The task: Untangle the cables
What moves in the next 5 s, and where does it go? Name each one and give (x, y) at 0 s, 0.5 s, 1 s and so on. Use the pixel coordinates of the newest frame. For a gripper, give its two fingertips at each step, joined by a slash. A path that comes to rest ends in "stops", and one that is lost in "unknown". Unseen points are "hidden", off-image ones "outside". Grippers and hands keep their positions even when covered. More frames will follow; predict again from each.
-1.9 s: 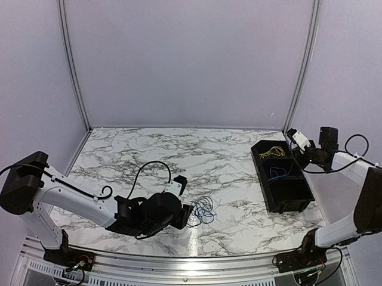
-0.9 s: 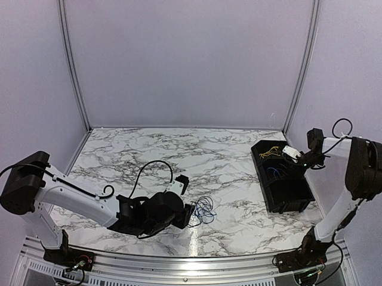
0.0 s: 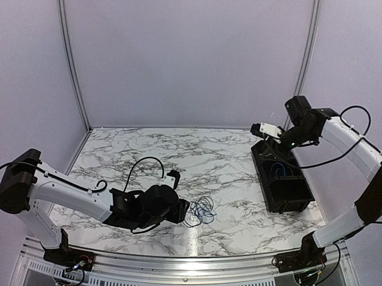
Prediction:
black cable: (201, 210) (199, 211) (202, 205) (208, 164) (220, 94) (236, 99) (259, 147) (278, 183) (284, 192) stops
blue cable: (204, 212) (204, 212) (199, 211) (194, 215) (191, 219) stops
robot's left gripper: (175, 201)/(189, 205) (164, 201)/(178, 203) (177, 200)/(193, 208) (192, 190)/(200, 193) (197, 201)/(203, 203) (194, 192)/(204, 195) (188, 189)/(200, 192) (187, 191)/(199, 194) (186, 192)/(198, 195) stops
robot's right gripper: (261, 158)/(263, 151) (216, 204)/(215, 194) (204, 192)/(204, 192) (206, 151)/(206, 151) (231, 68)/(231, 68) (251, 79)/(251, 79) (270, 133)/(270, 133) (289, 172)/(289, 172) (301, 181)/(301, 181) (295, 197)/(295, 197) (298, 179)/(299, 169)

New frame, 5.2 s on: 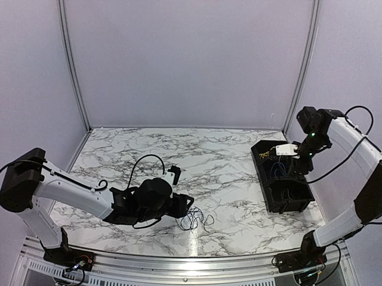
black cable: (196, 219) (196, 219) (196, 219) (195, 219) (193, 218) (193, 218) (192, 215) (196, 197) (212, 126) (240, 90) (260, 116)
blue cable: (190, 219) (190, 219) (190, 219) (189, 218) (189, 217) (189, 217) (188, 217) (192, 217) (202, 214) stops
robot's left gripper: (180, 197)/(193, 200) (166, 204)/(178, 205) (156, 210)/(169, 210) (159, 212)/(172, 213) (160, 212)/(174, 213) (162, 212)/(176, 213) (164, 209)/(179, 211) (188, 202)/(198, 204) (198, 207)/(203, 208) (198, 207)/(207, 209) (195, 196)/(206, 198)
robot's right gripper: (289, 177)/(288, 166) (227, 190)/(226, 184) (201, 212)/(199, 207) (197, 211)/(196, 207) (197, 206)/(197, 201) (208, 216)/(206, 207) (208, 212)/(208, 212) (202, 175)/(202, 175) (223, 65)/(223, 65) (266, 24)/(266, 24) (278, 74)/(278, 74)

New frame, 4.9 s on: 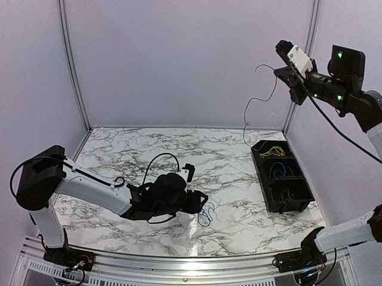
black cable: (258, 111) (272, 152) (282, 163) (286, 177) (289, 185) (293, 178) (299, 179) (292, 189) (288, 195) stops
robot's left gripper: (195, 196)/(207, 198) (192, 193)/(204, 195) (187, 197)/(199, 198) (184, 199)/(196, 201) (181, 198)/(193, 200) (180, 198)/(192, 200) (180, 198)/(192, 200) (179, 200)/(191, 201) (180, 199)/(193, 200) (180, 198)/(193, 200) (184, 204)/(196, 206)
robot's right gripper: (276, 72)/(276, 72) (294, 99)/(294, 99) (307, 130)/(307, 130) (314, 148)/(314, 148) (316, 151)/(316, 151) (323, 133)/(323, 133) (327, 140)/(327, 140) (305, 179)/(305, 179) (293, 198)/(293, 198) (296, 193)/(297, 189) (295, 173)/(296, 161)

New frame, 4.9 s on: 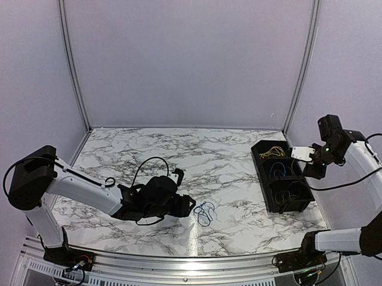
blue cable: (204, 213) (204, 213) (204, 212) (204, 208) (209, 200) (211, 200) (214, 196) (224, 174) (236, 148) (255, 148) (272, 159)
robot's left gripper: (182, 201)/(195, 203) (197, 202)/(209, 203) (198, 204)/(202, 205) (205, 189)/(205, 189) (208, 186)/(209, 186) (210, 186)/(210, 186) (206, 175)/(206, 175) (186, 173)/(193, 173) (165, 192)/(172, 192) (164, 188)/(172, 187) (164, 191)/(173, 191)
robot's right gripper: (303, 175)/(306, 161) (248, 188)/(247, 179) (238, 189)/(239, 180) (223, 171)/(228, 163) (221, 180)/(224, 173) (218, 186)/(219, 183) (222, 184)/(222, 184) (230, 160)/(230, 160) (251, 115)/(251, 115) (262, 131)/(262, 131) (285, 138)/(285, 138)

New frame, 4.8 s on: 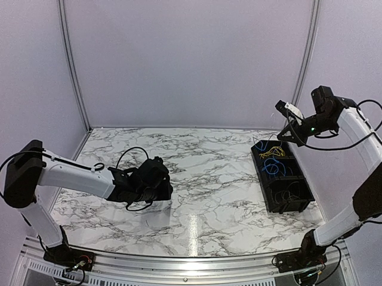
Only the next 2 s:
blue cable: (269, 156) (277, 165) (281, 170) stops
robot's left gripper: (163, 190)/(172, 190) (166, 193)/(175, 193) (167, 195)/(176, 194) (167, 191)/(177, 191) (165, 159)/(177, 161)
robot's right gripper: (278, 138)/(278, 138) (288, 153)/(288, 153) (294, 165)/(294, 165) (296, 155)/(302, 148) (298, 124)/(313, 115)

